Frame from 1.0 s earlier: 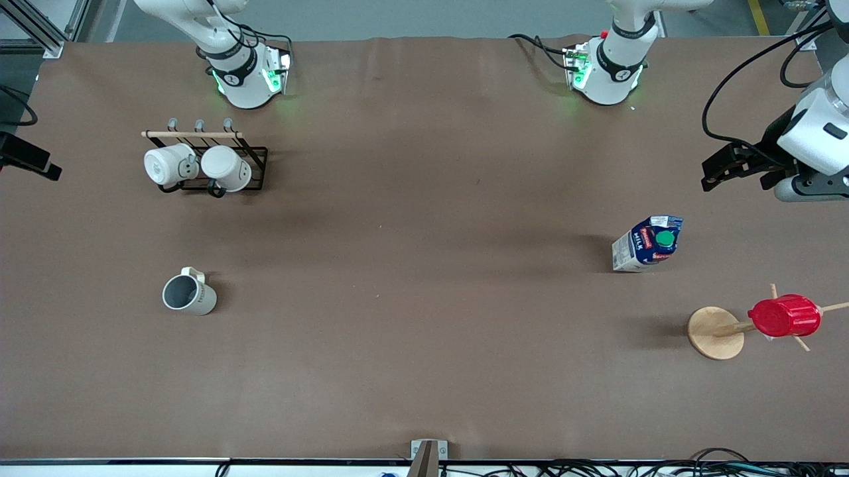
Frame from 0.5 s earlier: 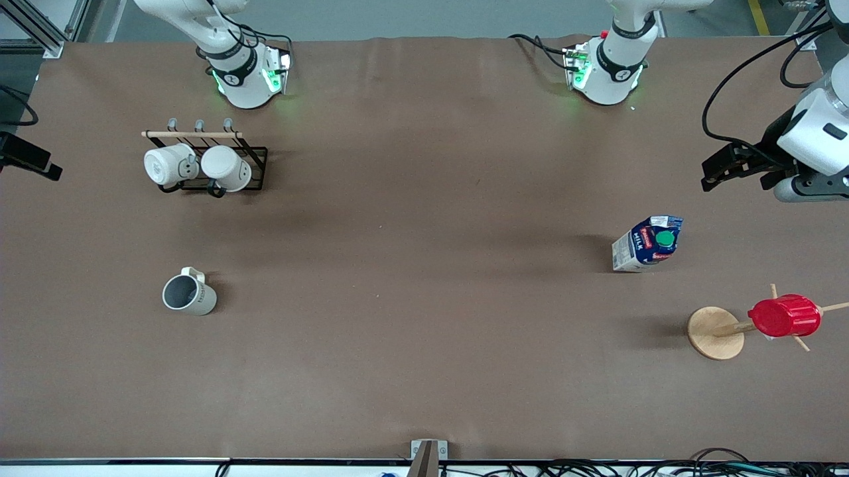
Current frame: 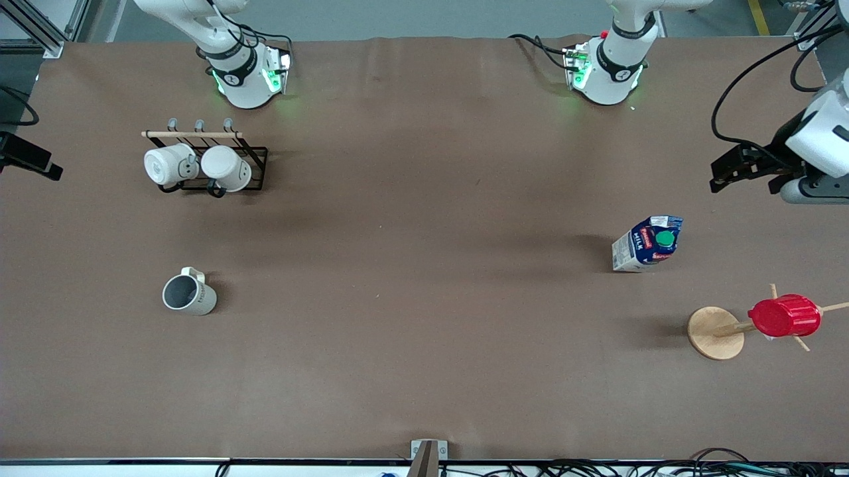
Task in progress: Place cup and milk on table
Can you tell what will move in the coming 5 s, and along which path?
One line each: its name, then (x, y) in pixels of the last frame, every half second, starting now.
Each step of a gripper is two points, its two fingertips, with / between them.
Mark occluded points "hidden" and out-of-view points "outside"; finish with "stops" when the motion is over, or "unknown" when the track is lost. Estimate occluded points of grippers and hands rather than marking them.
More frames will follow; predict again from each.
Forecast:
grey mug: (190, 291) (190, 291) (190, 291) (190, 291) (190, 291) (190, 291) (205, 289) (288, 273) (371, 258) (402, 253) (416, 251)
blue and white milk carton: (646, 244) (646, 244) (646, 244) (646, 244) (646, 244) (646, 244) (646, 243) (646, 242) (646, 240) (599, 240) (536, 241)
robot's left gripper: (713, 189)/(767, 190) (715, 194)/(766, 196) (682, 222)/(730, 224) (667, 239)/(712, 242) (652, 251)/(694, 254) (643, 246)/(683, 249) (645, 244)/(685, 247) (642, 242)/(679, 244) (654, 239)/(669, 240) (647, 239)/(660, 240) (556, 231)/(569, 231)
robot's right gripper: (5, 169)/(59, 175) (5, 169)/(59, 175) (32, 201)/(82, 207) (109, 263)/(150, 265) (143, 292)/(181, 292) (153, 295)/(182, 295) (173, 294)/(175, 294) (238, 287)/(240, 287) (352, 256)/(354, 256) (391, 256)/(393, 257) (406, 248)/(408, 248)

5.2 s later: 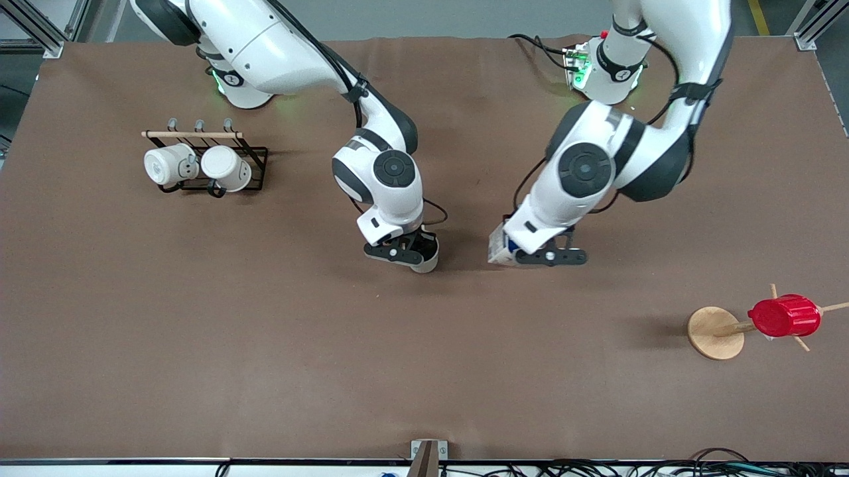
blue and white milk carton: (511, 241) hidden hidden hidden hidden (471, 244) stops
robot's left gripper: (524, 232)/(536, 232) (485, 241)/(497, 240) (474, 240)/(485, 240) (465, 240)/(492, 240) (461, 234)/(505, 230) (547, 227)/(595, 221) (623, 212)/(673, 209) (651, 193)/(704, 195) (695, 182)/(751, 186) (701, 174)/(760, 177) (698, 176)/(756, 177)
robot's right gripper: (403, 247)/(414, 250) (347, 256)/(384, 269) (172, 250)/(217, 267) (55, 195)/(109, 208) (30, 174)/(86, 185) stops

